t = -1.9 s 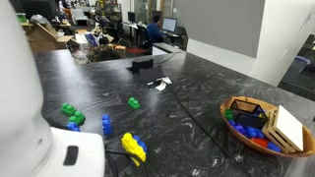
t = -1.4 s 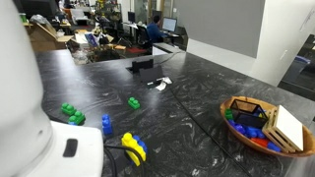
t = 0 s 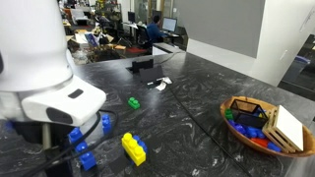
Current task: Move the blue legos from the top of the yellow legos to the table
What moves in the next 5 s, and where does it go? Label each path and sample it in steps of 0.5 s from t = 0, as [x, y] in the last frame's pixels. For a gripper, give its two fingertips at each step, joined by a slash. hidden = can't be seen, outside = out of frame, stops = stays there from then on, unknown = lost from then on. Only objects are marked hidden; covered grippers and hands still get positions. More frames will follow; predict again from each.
gripper: outside/[65, 150] [62, 154]/[70, 129] [62, 154]/[70, 129] [61, 151]/[73, 126] [53, 139]/[75, 118] [61, 135]/[85, 118] [61, 137]/[86, 119] [63, 140]/[89, 123] [64, 143]/[91, 126] [69, 142]/[89, 130] [75, 141]/[85, 135]

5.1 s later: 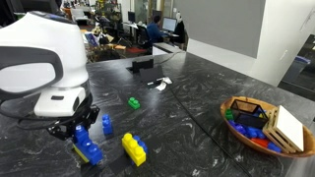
large blue lego stack: [86, 144] [86, 141] [85, 137] [85, 132] [84, 126] [74, 109] [61, 103] [48, 112] [38, 128] [37, 135] [38, 138]
gripper: [75, 141]/[85, 135] [76, 140]/[85, 133] [76, 132]/[86, 125] [75, 132]/[85, 125] [72, 125]/[82, 118] [63, 109]/[69, 102] [55, 102]/[57, 96] [43, 113]/[42, 107] [33, 129]/[33, 123] [31, 138]/[32, 131] [31, 140]/[34, 126]

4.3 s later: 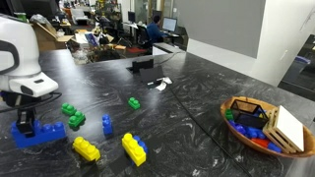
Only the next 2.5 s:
large blue lego stack: [37, 134] [37, 136] [38, 139] stops
gripper: [31, 135]/[32, 129] [31, 139]/[33, 129] [32, 140]/[35, 122] [41, 132]/[46, 112] [51, 135]/[59, 113] [50, 140]/[61, 116]

